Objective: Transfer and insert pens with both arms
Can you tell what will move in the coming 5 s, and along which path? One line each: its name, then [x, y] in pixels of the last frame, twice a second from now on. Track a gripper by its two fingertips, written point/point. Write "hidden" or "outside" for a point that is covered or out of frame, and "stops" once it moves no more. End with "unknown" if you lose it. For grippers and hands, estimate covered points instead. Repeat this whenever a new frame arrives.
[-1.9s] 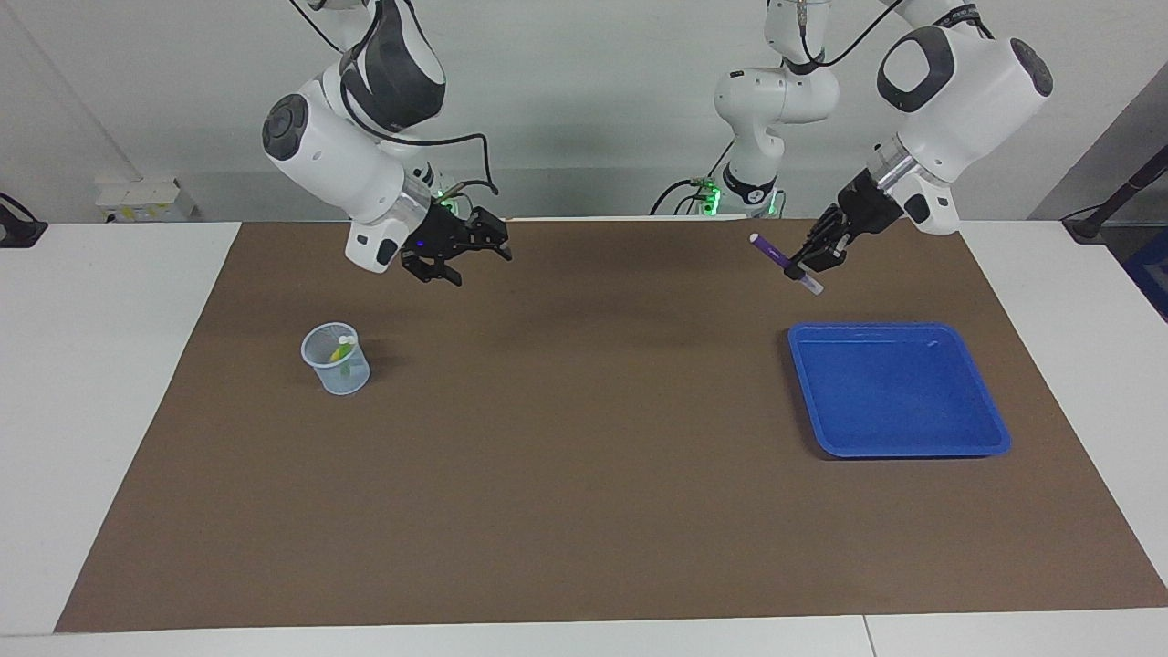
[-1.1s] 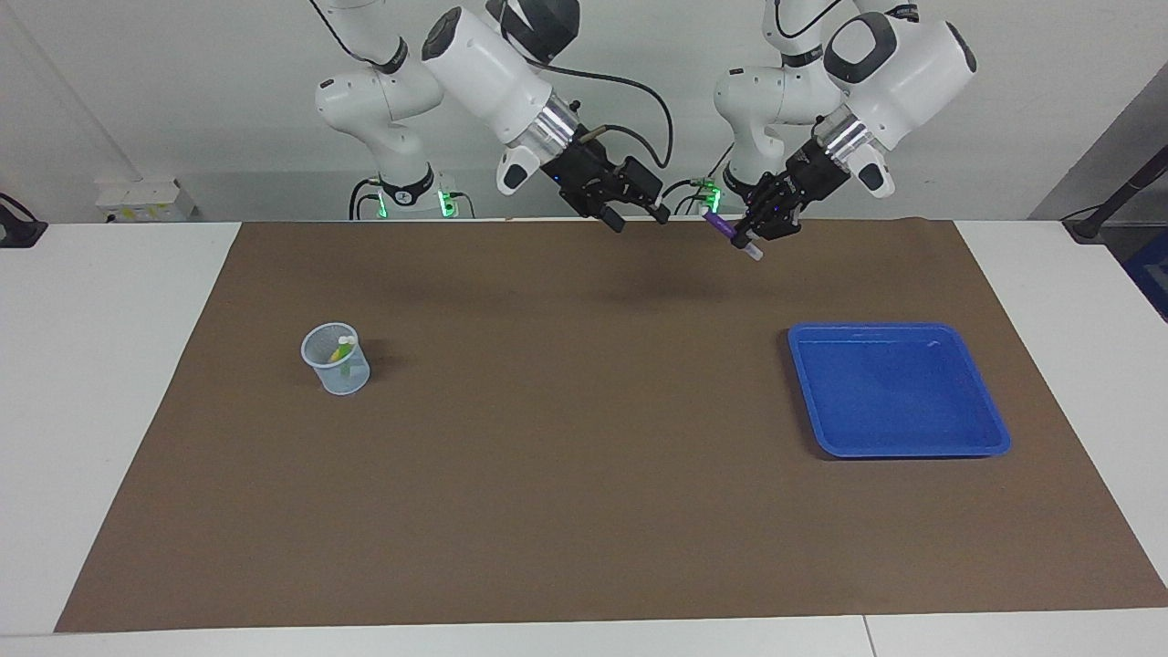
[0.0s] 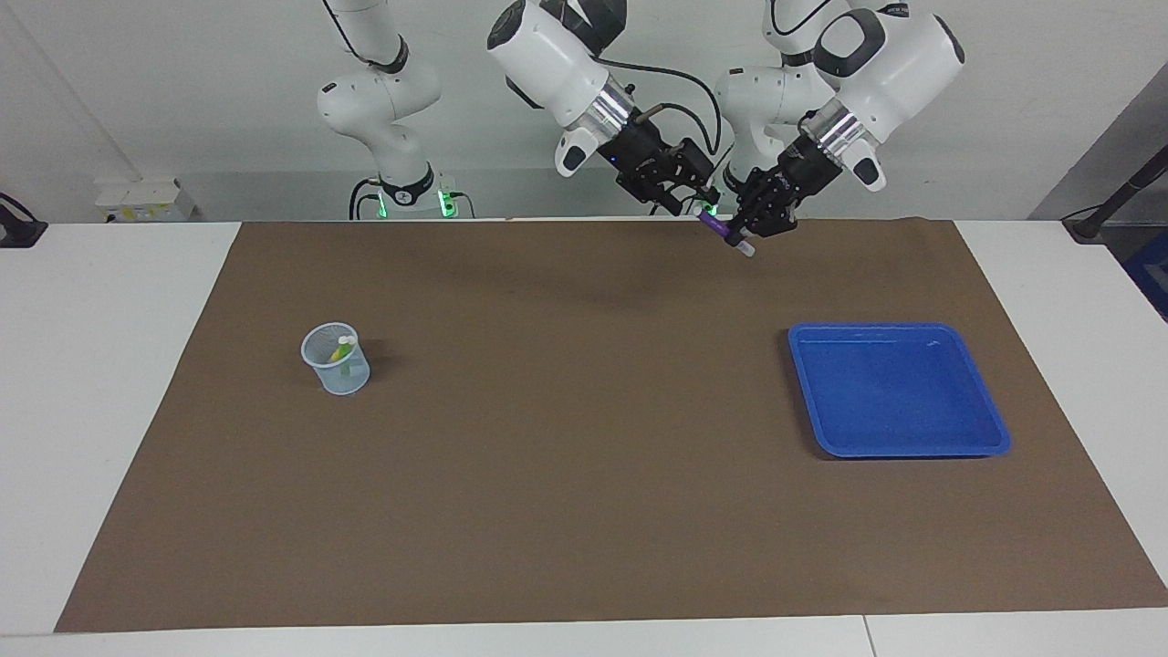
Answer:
purple pen: [723, 232] [723, 230] [723, 230] [723, 231] [723, 232] [711, 237] [679, 247] [573, 255] [458, 268] [382, 307] [336, 341]
robot's left gripper: [731, 243]/[727, 237] [731, 243]/[727, 237] [730, 243]/[727, 236] [728, 243]/[725, 237] [728, 243]/[725, 237] [734, 244]/[725, 227] [734, 243]/[725, 226] [748, 240]/[752, 227] [797, 235]/[822, 227] [831, 230]/[867, 219] [857, 229]/[897, 215]
robot's right gripper: [688, 208]/[720, 198] [689, 216]/[717, 208] [697, 215]/[714, 210] [702, 214]/[710, 212] [702, 214]/[710, 212] [699, 219]/[707, 217] [651, 238]/[660, 235] [562, 248]/[572, 243] [451, 252]/[460, 245] [350, 300]/[356, 292] [332, 331]/[337, 323]

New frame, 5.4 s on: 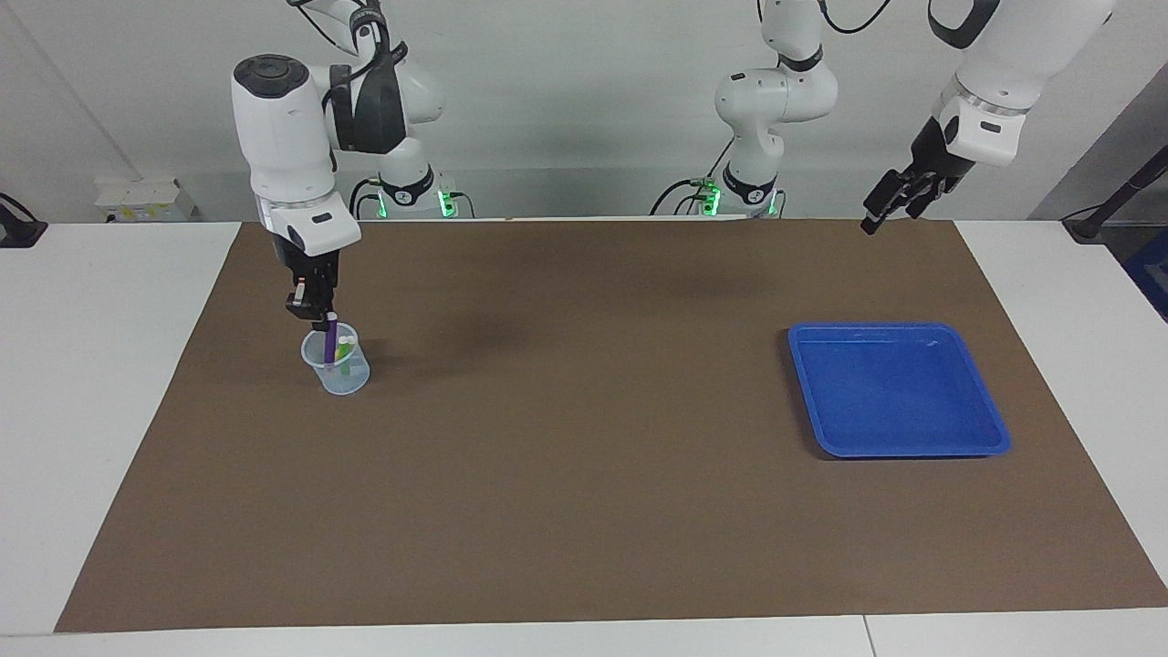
robot's left gripper: [870, 229]/[911, 214] [882, 239]/[925, 223] [880, 259]/[923, 241] [879, 267]/[922, 249] [889, 259]/[935, 240] [886, 256]/[937, 243] [884, 252]/[940, 246] [878, 254]/[935, 249] [882, 252]/[941, 251] stops
robot's right gripper: [323, 330]/[326, 322] [318, 329]/[322, 321] [317, 324]/[322, 316] [321, 324]/[326, 316] [322, 329]/[327, 322] [317, 340]/[331, 319] [315, 343]/[335, 314] [322, 310]/[364, 271] [329, 256]/[385, 224] [339, 261]/[399, 233] [337, 266]/[398, 239]

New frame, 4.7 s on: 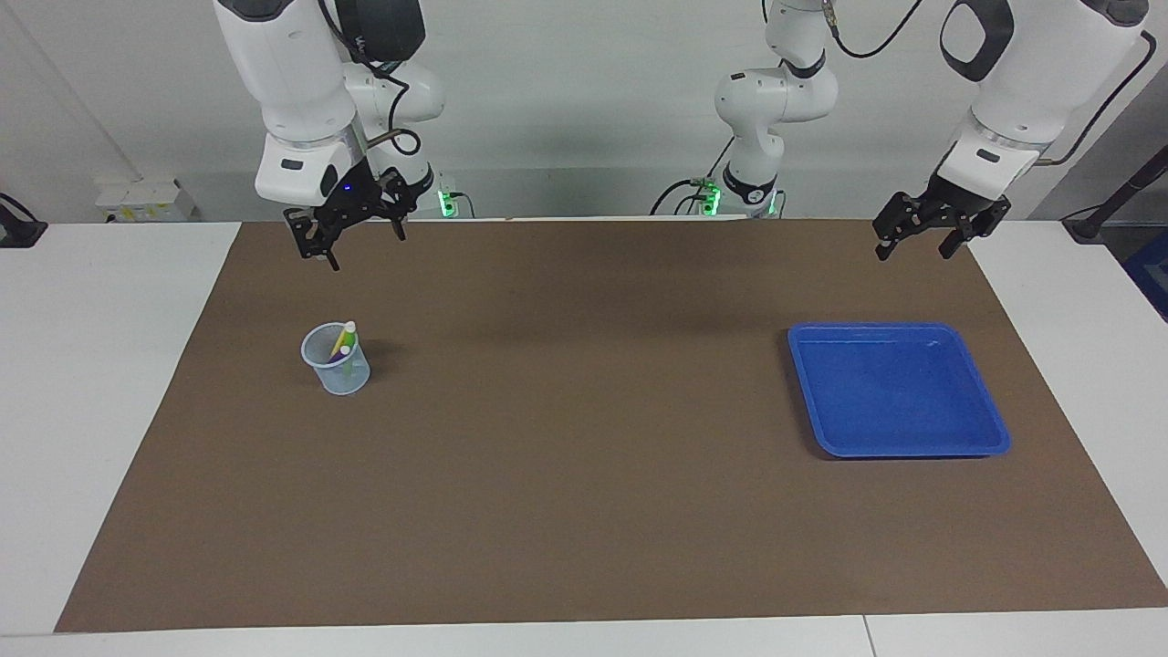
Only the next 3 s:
robot's right gripper: [337, 265]/[398, 238] [337, 265]/[399, 240] [324, 265]/[388, 243] [317, 266]/[382, 245] [296, 264]/[363, 247] [254, 266]/[324, 253] [245, 267]/[315, 254]

